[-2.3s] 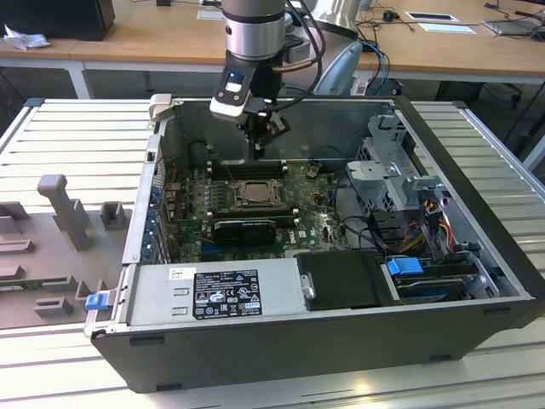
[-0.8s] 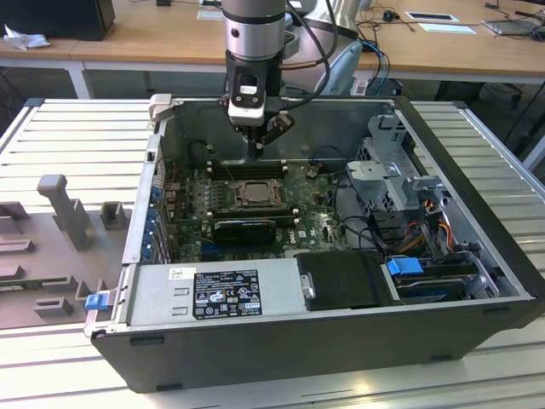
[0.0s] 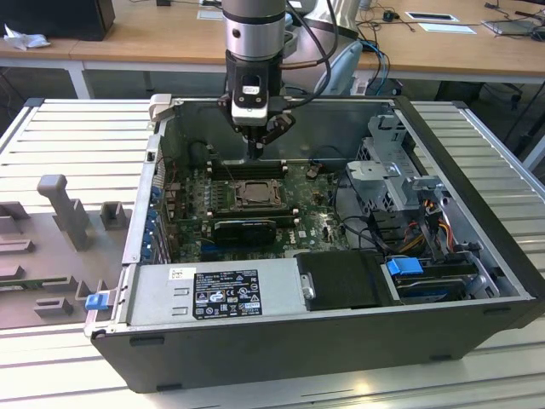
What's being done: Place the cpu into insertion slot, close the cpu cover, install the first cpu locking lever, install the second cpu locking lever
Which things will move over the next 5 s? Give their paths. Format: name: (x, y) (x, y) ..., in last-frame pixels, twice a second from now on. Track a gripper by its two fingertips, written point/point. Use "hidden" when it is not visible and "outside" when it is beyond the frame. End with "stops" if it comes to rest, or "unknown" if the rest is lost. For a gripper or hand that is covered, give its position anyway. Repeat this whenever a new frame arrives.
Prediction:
gripper: (256, 158)/(255, 158) (256, 158)/(255, 158) (255, 158)/(255, 158) (255, 158)/(255, 158) (255, 158)/(255, 157) (255, 157)/(254, 157) (254, 157)/(254, 157) (254, 157)/(253, 157) (253, 158)/(252, 158) (251, 160)/(250, 160) (244, 160)/(244, 160)

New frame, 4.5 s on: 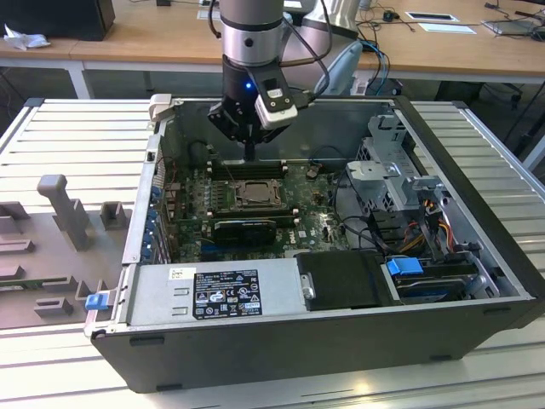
gripper: (251, 160)/(250, 160) (244, 160)/(244, 160) (239, 160)/(238, 160) (234, 160)/(234, 160) (225, 162)/(224, 162) (219, 167)/(219, 167) (217, 167)/(217, 167) (214, 169)/(213, 169) (213, 168)/(213, 168) (213, 165)/(213, 165) (214, 162)/(214, 162)

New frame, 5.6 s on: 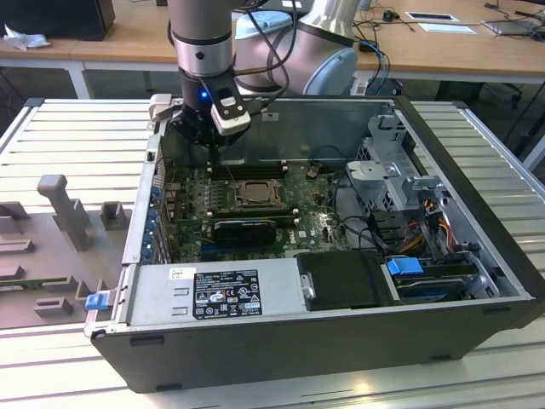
metal cpu locking lever: (227, 166) (227, 166) (228, 166) (229, 166) (230, 165) (231, 165) (232, 165) (241, 168) (249, 171) (253, 173) (253, 173)
gripper: (216, 162)/(216, 162) (217, 162)/(216, 162) (217, 161)/(216, 161) (217, 160)/(217, 160) (221, 160)/(221, 160) (222, 160)/(221, 160) (225, 161)/(225, 161) (232, 161)/(232, 161) (239, 162)/(239, 162) stops

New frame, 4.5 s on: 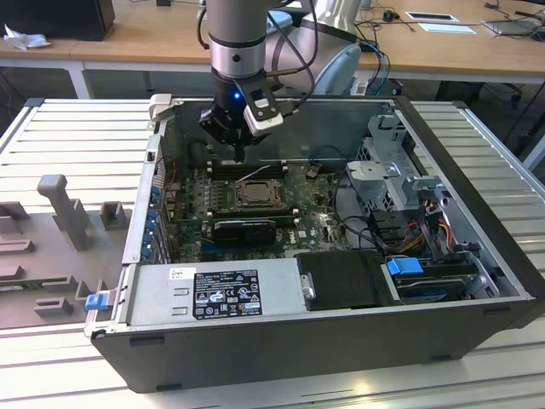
gripper: (240, 160)/(240, 160) (241, 161)/(240, 161) (245, 164)/(245, 164) (250, 167)/(250, 167) (251, 169)/(251, 169) (250, 169)/(250, 169) (255, 169)/(254, 169) (258, 170)/(257, 170) (261, 172)/(260, 172) stops

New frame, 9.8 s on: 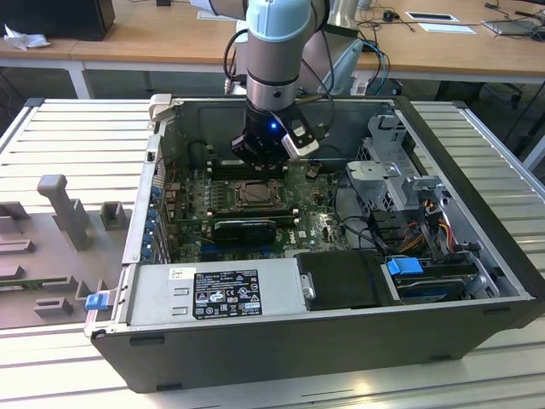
gripper: (264, 179)/(264, 179) (265, 173)/(265, 173) (265, 173)/(265, 173) (265, 174)/(265, 174) (265, 174)/(265, 174) (266, 176)/(265, 176) (266, 174)/(265, 174) (267, 159)/(267, 159) (267, 160)/(267, 160) (267, 169)/(267, 169) (268, 178)/(267, 178)

